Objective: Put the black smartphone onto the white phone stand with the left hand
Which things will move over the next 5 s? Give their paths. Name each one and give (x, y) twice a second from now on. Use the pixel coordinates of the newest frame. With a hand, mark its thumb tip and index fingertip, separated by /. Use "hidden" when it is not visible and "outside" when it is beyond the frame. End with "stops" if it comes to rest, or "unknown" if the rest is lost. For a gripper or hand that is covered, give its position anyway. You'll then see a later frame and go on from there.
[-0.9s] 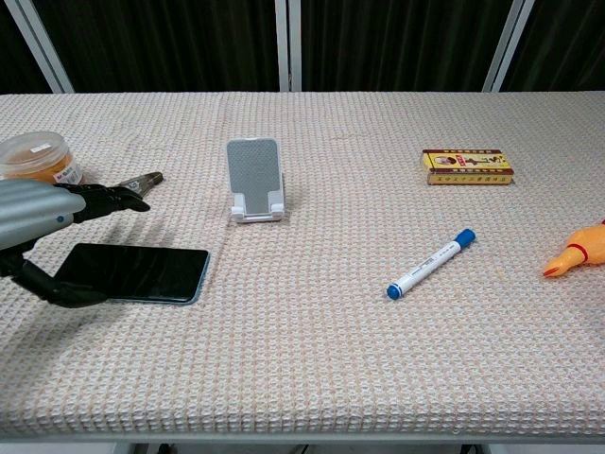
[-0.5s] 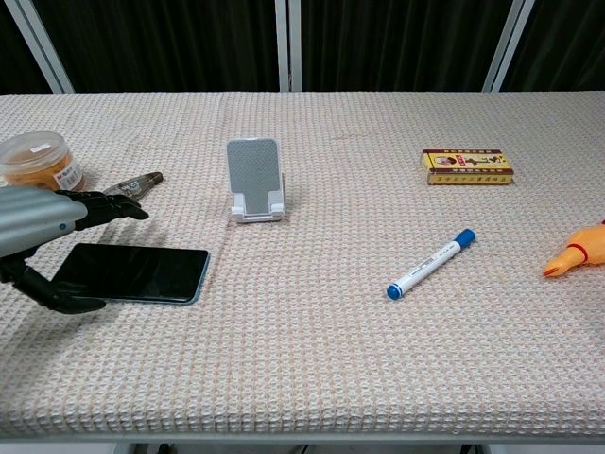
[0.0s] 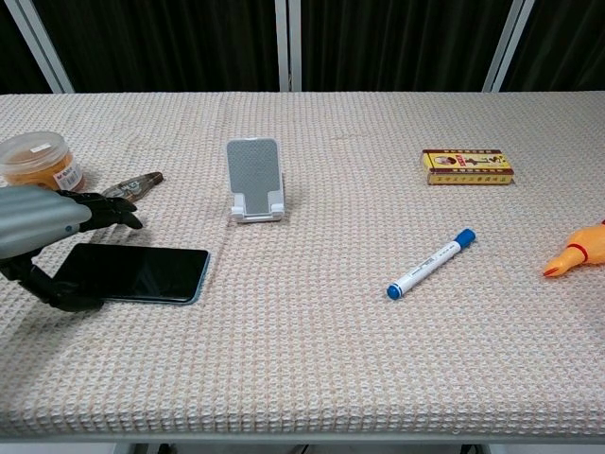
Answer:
black smartphone: (130, 273) (130, 273) (127, 273) (126, 264) (140, 235) (170, 155) (214, 109) (265, 107) (257, 124) (251, 133) (251, 139)
left robot hand: (102, 303)/(141, 227) (101, 302)/(125, 244) (89, 295)/(128, 242) (84, 282)/(130, 231) (99, 248)/(145, 196) (126, 137)/(181, 100) (172, 67)/(234, 41) (228, 60)/(291, 42) (224, 78)/(288, 58) (217, 89)/(282, 65) (216, 95)/(279, 70)

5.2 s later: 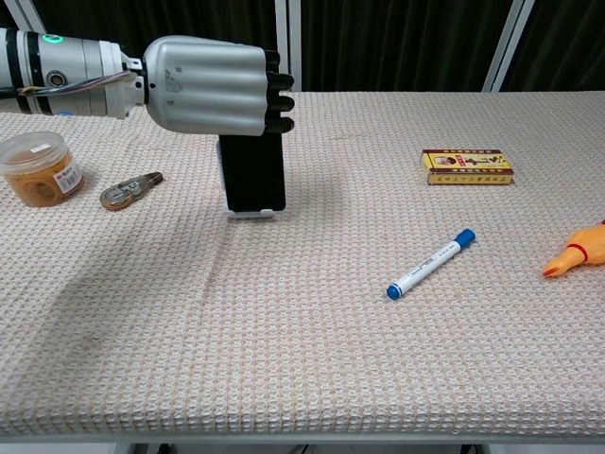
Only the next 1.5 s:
left robot hand: (216, 96)/(279, 72) (210, 95)/(280, 64) (191, 83)/(274, 36) (35, 106)/(19, 2)

